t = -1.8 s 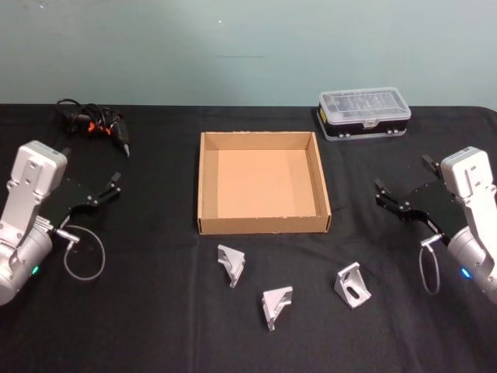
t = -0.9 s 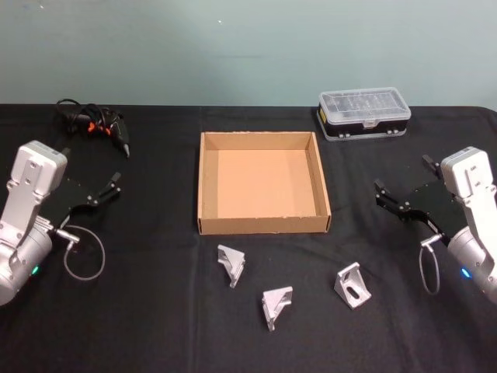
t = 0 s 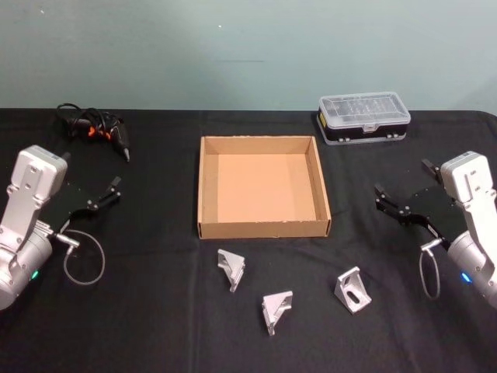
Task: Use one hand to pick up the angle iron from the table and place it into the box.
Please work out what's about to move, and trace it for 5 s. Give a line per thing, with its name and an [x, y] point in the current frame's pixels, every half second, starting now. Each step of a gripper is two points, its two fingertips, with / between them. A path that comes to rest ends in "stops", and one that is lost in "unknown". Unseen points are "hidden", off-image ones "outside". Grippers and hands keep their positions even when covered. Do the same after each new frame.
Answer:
robot's right gripper: [380, 185]/[424, 162] [380, 185]/[424, 162] [380, 185]/[424, 161] [391, 182]/[436, 159] [399, 194]/[443, 170] [375, 239]/[413, 215] [350, 272]/[385, 246] [338, 284]/[372, 257] [335, 289]/[368, 260] [331, 289]/[364, 260] [331, 291]/[363, 261]

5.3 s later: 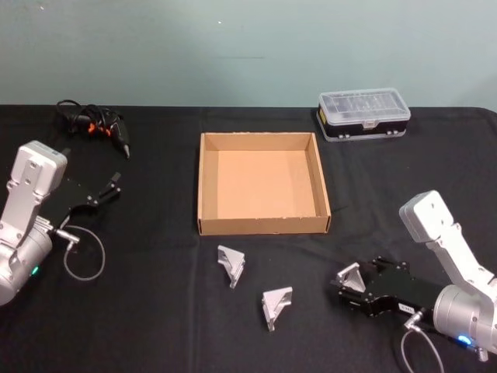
silver angle bracket: [353, 287] [356, 282] [353, 253] [333, 221] [312, 194] [298, 179] [295, 184] [294, 194] stops
robot's right gripper: [336, 288]/[360, 265] [342, 285]/[357, 270] [338, 256]/[354, 241] [305, 197]/[321, 182] [287, 180]/[302, 167] [285, 183]/[299, 170] [281, 188]/[295, 175] [277, 193]/[301, 170] [283, 183]/[314, 154] [297, 195]/[322, 157] [309, 269]/[318, 218]

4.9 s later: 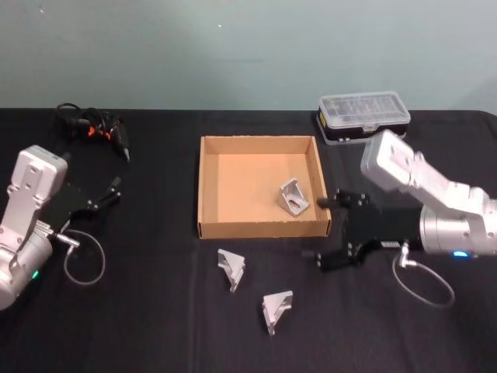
silver angle bracket: [276, 306] [276, 306] [276, 306] [276, 306] [276, 306] [276, 306] [276, 307] [280, 295] [284, 245] [275, 218] [262, 197]
robot's right gripper: [308, 251]/[321, 202] [311, 317]/[310, 262] [303, 324]/[300, 271] [292, 325]/[288, 272] [287, 320]/[284, 269] [286, 309]/[284, 279] [289, 298]/[289, 292] [295, 291]/[295, 286] [301, 243]/[302, 238] [289, 186]/[290, 181] [274, 183]/[275, 179]

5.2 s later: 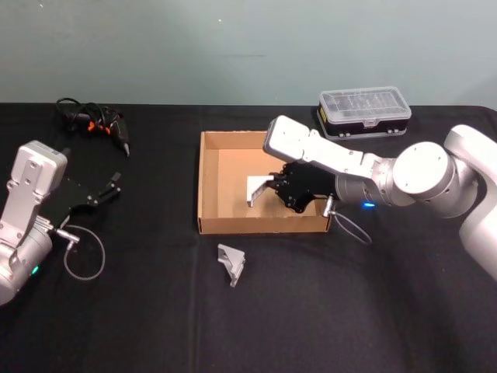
silver angle bracket: [257, 188] [263, 194] [268, 200] stops
robot's right gripper: [272, 185]/[273, 180] [269, 185]/[270, 181] [266, 196]/[272, 174] [266, 202]/[279, 160] [269, 187]/[288, 142] [265, 224]/[283, 175] [247, 269]/[264, 218] [234, 280]/[253, 233] [228, 280]/[249, 236] [224, 285]/[246, 242] [225, 284]/[247, 244]

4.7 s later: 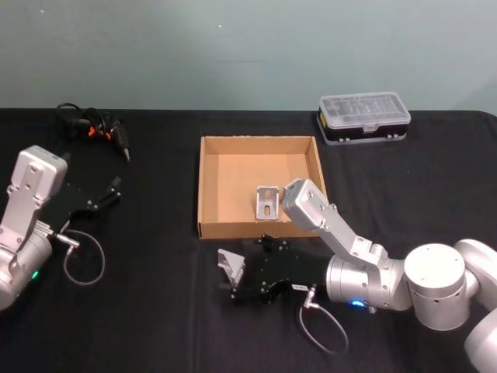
silver angle bracket: [232, 264] [232, 264] [232, 264] [234, 254] [235, 243] [233, 211] [231, 180] [231, 185] [233, 191] [236, 196] [237, 197]
robot's right gripper: [225, 285]/[246, 243] [224, 285]/[246, 246] [225, 283]/[242, 251] [228, 278]/[240, 257] [233, 256]/[245, 234] [238, 202]/[253, 180] [225, 192]/[239, 171] [223, 194]/[236, 175] [229, 200]/[242, 182] [226, 204]/[245, 177] [229, 192]/[256, 158]

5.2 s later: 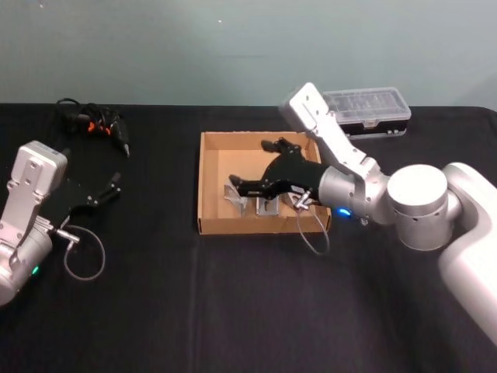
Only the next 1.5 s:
robot's right gripper: [236, 179]/[266, 145] [286, 158]/[324, 126] [335, 159]/[378, 132] [339, 164]/[382, 138]

